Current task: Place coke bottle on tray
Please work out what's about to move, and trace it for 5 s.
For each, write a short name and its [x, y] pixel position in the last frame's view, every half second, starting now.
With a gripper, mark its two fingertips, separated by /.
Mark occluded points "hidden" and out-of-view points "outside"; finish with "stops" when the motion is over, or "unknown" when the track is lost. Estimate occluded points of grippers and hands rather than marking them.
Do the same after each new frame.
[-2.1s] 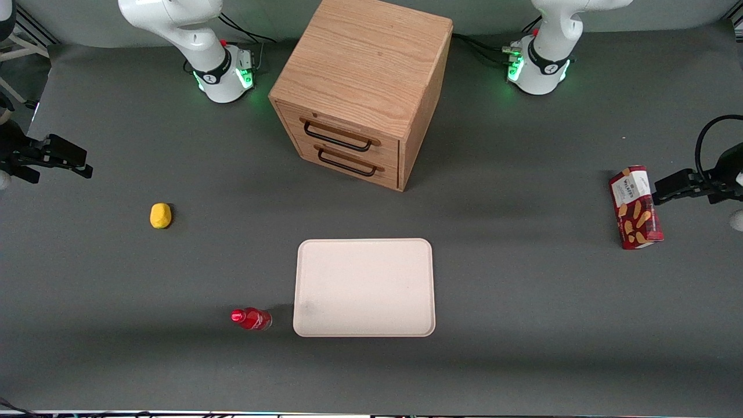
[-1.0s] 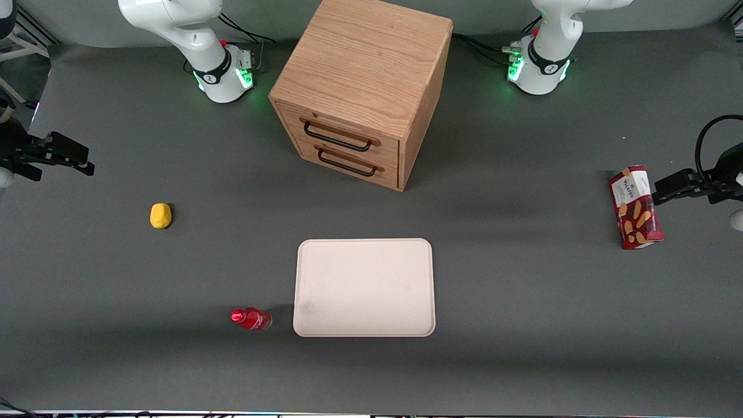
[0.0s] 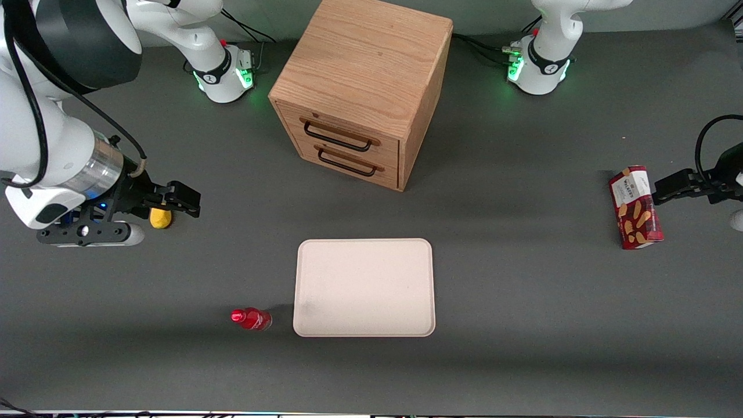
red coke bottle: [254, 319] [254, 319] [254, 319] [254, 319] [254, 319] [254, 319] [254, 319] [254, 319] [254, 319] [240, 300] [212, 264]
gripper: [150, 214]/[196, 213] [161, 256]/[206, 255] [163, 283]/[207, 280] [178, 293]/[221, 291] [196, 317]/[236, 314] [209, 322]/[247, 318] [217, 322]/[254, 319] [223, 323]/[250, 320] [232, 323]/[244, 322] [219, 308]/[231, 306] [180, 264]/[195, 263]

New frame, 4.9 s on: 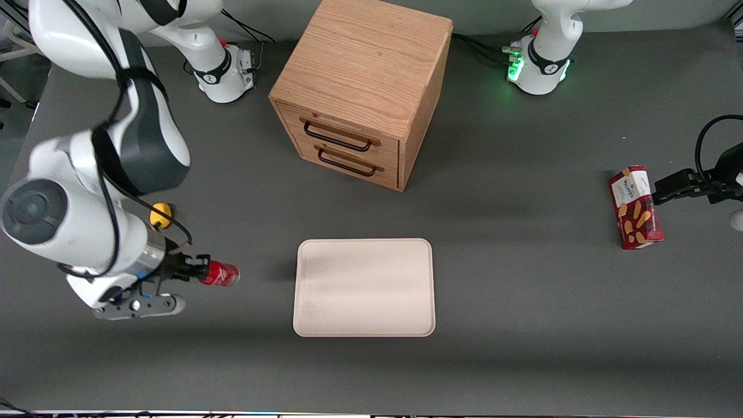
red coke bottle: [217, 273] [199, 240] [255, 230] [283, 245] [304, 264] [311, 278] [310, 288] stops
gripper: [190, 277]/[204, 276] [167, 239]/[182, 237] [223, 228]/[238, 227] [262, 240]/[276, 241] [288, 264]/[301, 265] [282, 289]/[294, 290] [289, 292]/[301, 293] [291, 292]/[303, 293] [272, 288]/[306, 292] [223, 222]/[267, 229] [161, 171]/[210, 175]

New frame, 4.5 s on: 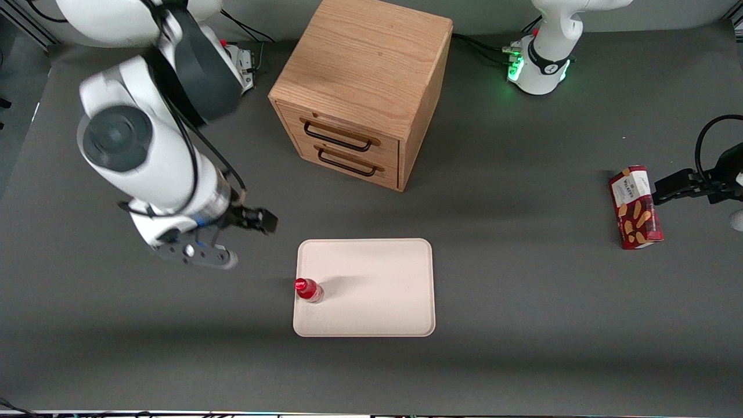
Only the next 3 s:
gripper: [223, 223]/[267, 230] [162, 171]/[211, 175] [85, 165]/[133, 163] [51, 185]/[98, 179] [68, 189]/[114, 182] [64, 190]/[110, 184] [61, 191]/[107, 185]

